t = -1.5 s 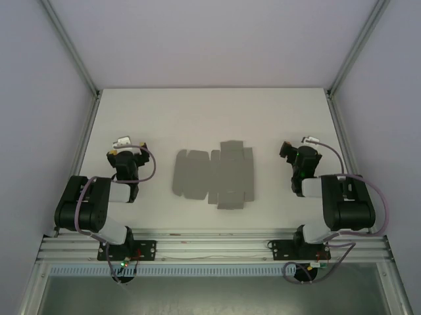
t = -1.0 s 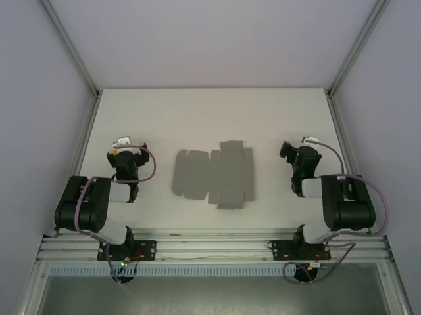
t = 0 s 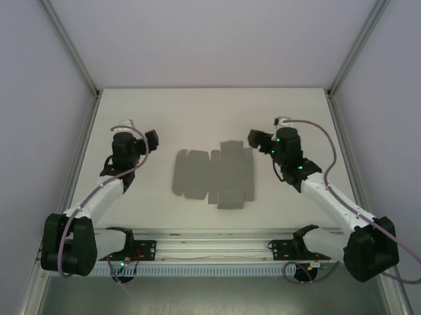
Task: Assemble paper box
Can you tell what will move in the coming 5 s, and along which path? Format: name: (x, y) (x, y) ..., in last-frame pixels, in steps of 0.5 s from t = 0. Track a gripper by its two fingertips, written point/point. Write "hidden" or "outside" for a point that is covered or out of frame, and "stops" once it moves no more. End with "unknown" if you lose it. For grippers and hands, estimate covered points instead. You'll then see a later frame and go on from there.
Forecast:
grey paper box: (216, 175) (215, 174) (215, 173) (215, 159) (216, 146) (216, 145) (219, 160) (221, 172) (216, 176) (212, 174) (210, 172)
left gripper: (122, 136)/(153, 132) (156, 149)/(170, 149) (189, 161)/(187, 165) (186, 151)/(185, 154) (184, 141)/(182, 144) (182, 142)/(165, 144) (176, 146)/(165, 152) (181, 147)/(178, 154) (201, 131)/(199, 138) (208, 140)/(199, 150) (209, 139)/(203, 146)
right gripper: (252, 133)/(280, 142) (244, 148)/(259, 154) (236, 163)/(237, 167) (245, 155)/(247, 158) (253, 148)/(255, 151) (253, 155)/(254, 157) (252, 161)/(253, 163) (244, 161)/(247, 163) (235, 163)/(237, 165) stops

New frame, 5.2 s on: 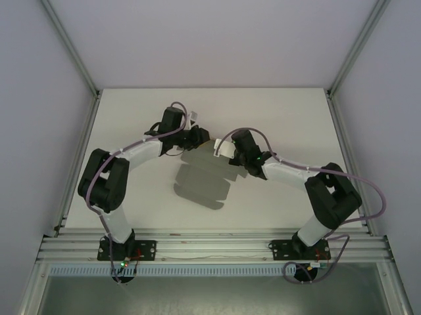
grey paper box: (209, 172) (210, 169) (210, 166) (209, 166) (206, 164) (205, 163) (206, 164) (208, 163) (211, 163) stops
left gripper: (209, 138)/(205, 144) (195, 145)/(192, 151) (180, 151)/(179, 158) (186, 153)/(184, 159) (190, 152)/(189, 156) (189, 151)/(189, 154) (188, 150)/(187, 153) (186, 145)/(185, 148) (184, 139)/(183, 144) (189, 144)/(188, 149) (198, 151)/(197, 155)
right gripper: (232, 162)/(235, 163) (235, 160)/(238, 162) (238, 158)/(240, 160) (237, 158)/(240, 160) (235, 155)/(238, 158) (233, 152)/(236, 155) (231, 152)/(234, 155) (229, 154)/(232, 156) (227, 156)/(229, 157) stops

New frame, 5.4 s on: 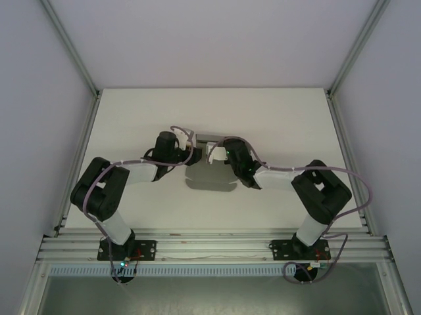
left gripper: (203, 152)/(201, 156) (201, 152)/(199, 156) (202, 151)/(200, 154) (203, 151)/(200, 153) (203, 152)/(201, 154) (203, 155)/(201, 155) (203, 158)/(201, 157) (203, 157)/(201, 156) (205, 154)/(203, 153) (205, 151)/(203, 150) (198, 145)/(196, 143)
right gripper: (226, 159)/(229, 159) (226, 161)/(228, 162) (225, 161)/(228, 162) (224, 161)/(227, 162) (222, 159)/(225, 160) (218, 154)/(220, 157) (214, 149)/(216, 154) (212, 147)/(215, 152) (212, 146)/(215, 151) (214, 145)/(217, 150) (223, 141)/(229, 142)

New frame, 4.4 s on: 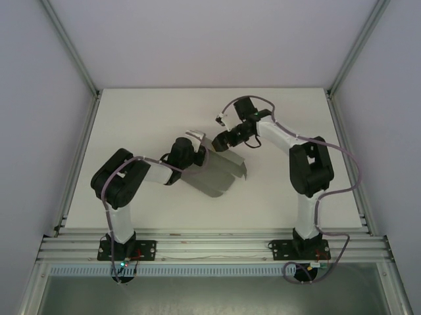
grey paper box: (211, 165) (208, 157) (206, 150) (201, 148) (199, 146) (198, 149) stops
left gripper: (206, 152)/(204, 151) (199, 145)/(197, 144) (193, 139)/(190, 138) (195, 136)/(192, 134) (194, 134)/(191, 133) (190, 137)/(187, 135) (185, 140)/(183, 138) (185, 138)/(183, 137) stops
right gripper: (212, 146)/(215, 151) (222, 142)/(227, 143) (230, 138)/(239, 135) (224, 138)/(235, 134) (222, 134)/(233, 131) (224, 128)/(240, 129) (226, 123)/(247, 127) (222, 132)/(239, 128) (218, 140)/(232, 130) (217, 141)/(230, 134) (217, 140)/(234, 128)

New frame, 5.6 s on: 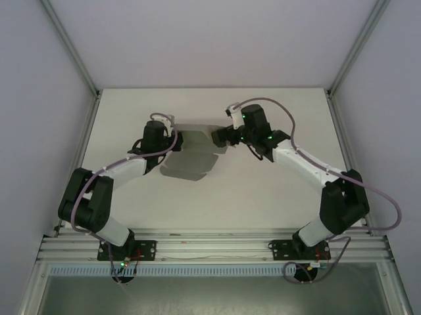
grey paper box: (194, 150) (195, 150) (198, 148) (198, 149) (200, 145) (200, 147) (199, 151) (199, 153) (200, 153) (199, 150) (199, 150)
left gripper: (183, 137)/(180, 136) (183, 137)/(180, 136) (183, 136)/(181, 135) (184, 135)/(182, 135) (187, 133)/(184, 132) (187, 133)/(184, 133) (191, 136)/(188, 135) (193, 137)/(191, 136) (194, 137)/(191, 136) (191, 135)/(188, 133) (190, 135)/(188, 133)
right gripper: (212, 135)/(227, 129) (217, 140)/(234, 134) (231, 145)/(251, 139) (236, 161)/(254, 155) (228, 151)/(247, 148) (227, 151)/(245, 146) (225, 146)/(239, 137) (234, 151)/(247, 142) (233, 157)/(248, 144) (234, 158)/(249, 145) (225, 148)/(243, 139)

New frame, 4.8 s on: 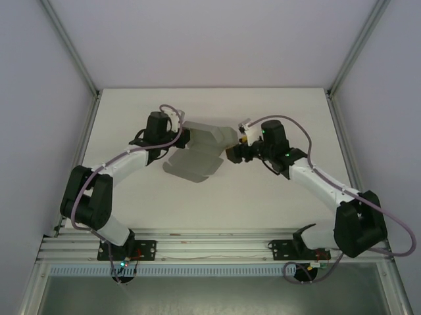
grey paper box: (199, 150) (198, 149) (198, 149) (198, 149) (196, 149) (197, 148) (204, 144) (207, 141) (205, 143) (202, 150) (198, 162)
left gripper: (191, 135)/(188, 133) (189, 135)/(187, 133) (188, 135)/(185, 133) (187, 135)/(184, 133) (186, 135)/(184, 133) (185, 135)/(182, 134) (186, 135)/(183, 134) (188, 133)/(185, 133) (187, 133)/(184, 132) (190, 137)/(187, 136) (196, 146)/(193, 144)
right gripper: (226, 151)/(241, 139) (225, 145)/(244, 139) (224, 139)/(247, 139) (236, 137)/(256, 132) (222, 141)/(237, 131) (210, 139)/(224, 130) (210, 135)/(230, 126) (209, 132)/(230, 122) (210, 133)/(236, 123) (226, 128)/(253, 128) (248, 125)/(274, 136)

